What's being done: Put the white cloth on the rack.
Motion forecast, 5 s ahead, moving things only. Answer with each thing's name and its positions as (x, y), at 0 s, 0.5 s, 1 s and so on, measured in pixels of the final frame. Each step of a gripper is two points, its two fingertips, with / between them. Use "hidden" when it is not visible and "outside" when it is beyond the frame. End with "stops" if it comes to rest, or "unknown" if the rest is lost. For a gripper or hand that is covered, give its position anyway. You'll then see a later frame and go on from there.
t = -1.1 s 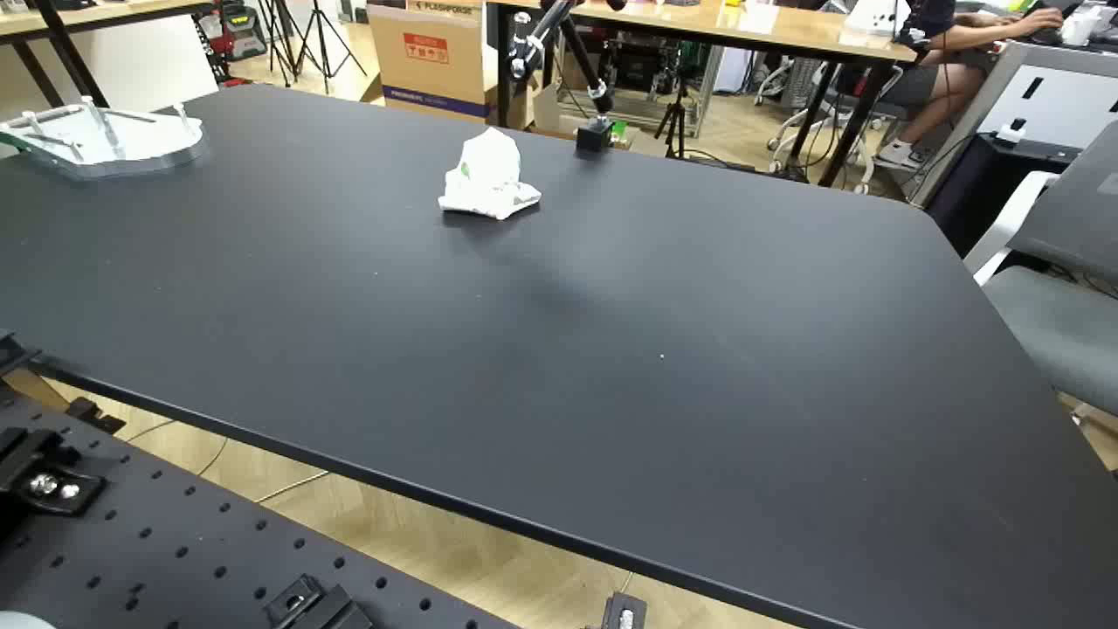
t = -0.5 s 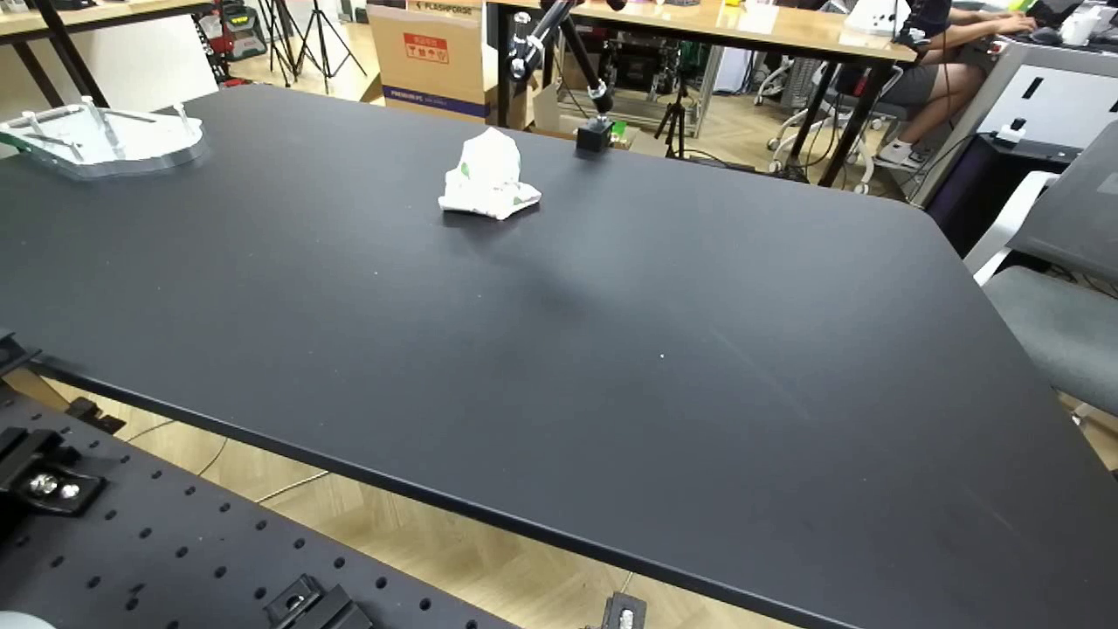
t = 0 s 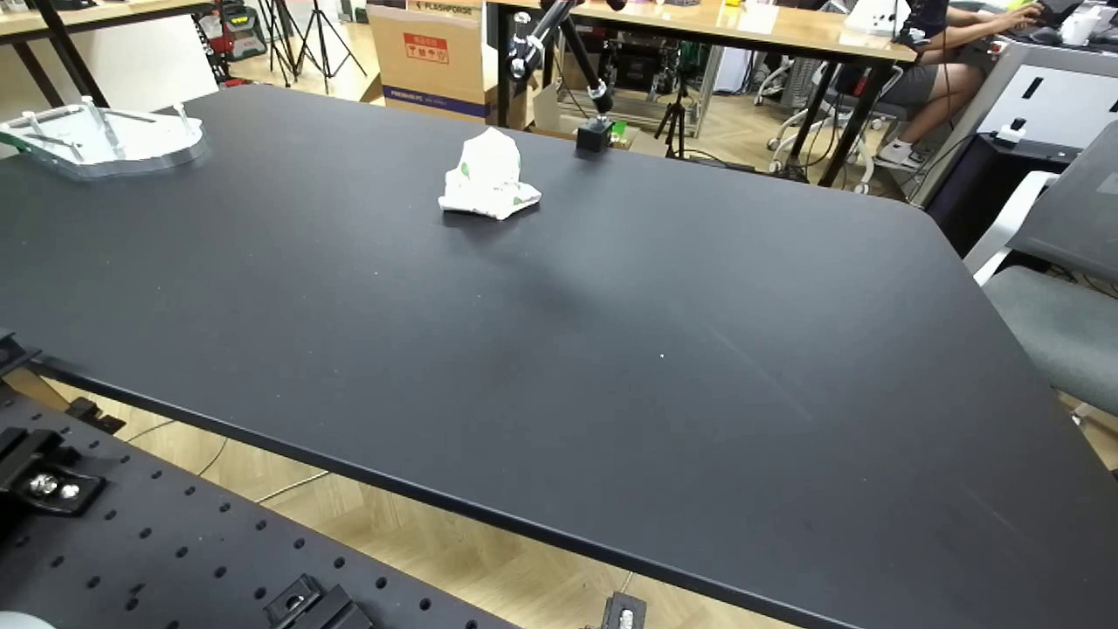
black robot gripper: outside outside (440, 47)/(482, 14) (442, 61)/(468, 26) (444, 75)/(453, 38) (448, 89)/(443, 50) (458, 104)/(448, 66) (511, 122)/(477, 97) (514, 136)/(478, 114) (509, 148)/(479, 129) (505, 158)/(487, 146)

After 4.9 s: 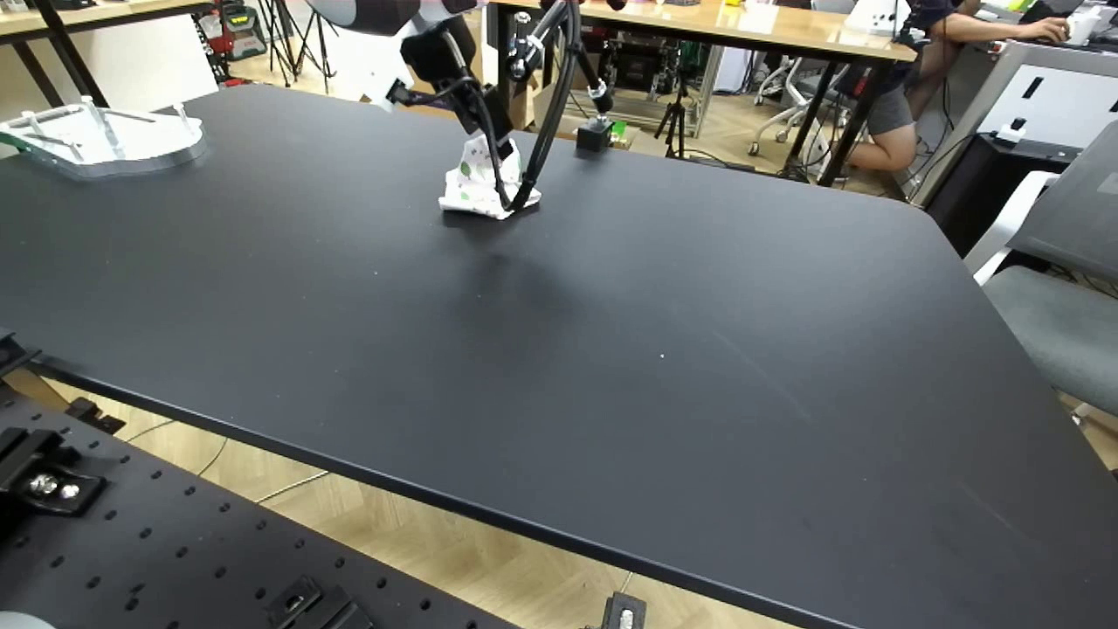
white floral cloth: (489, 178) (486, 179) (485, 169) (503, 126) (522, 83) (549, 50) (594, 56) (575, 61) (543, 59) (534, 60) (529, 75)

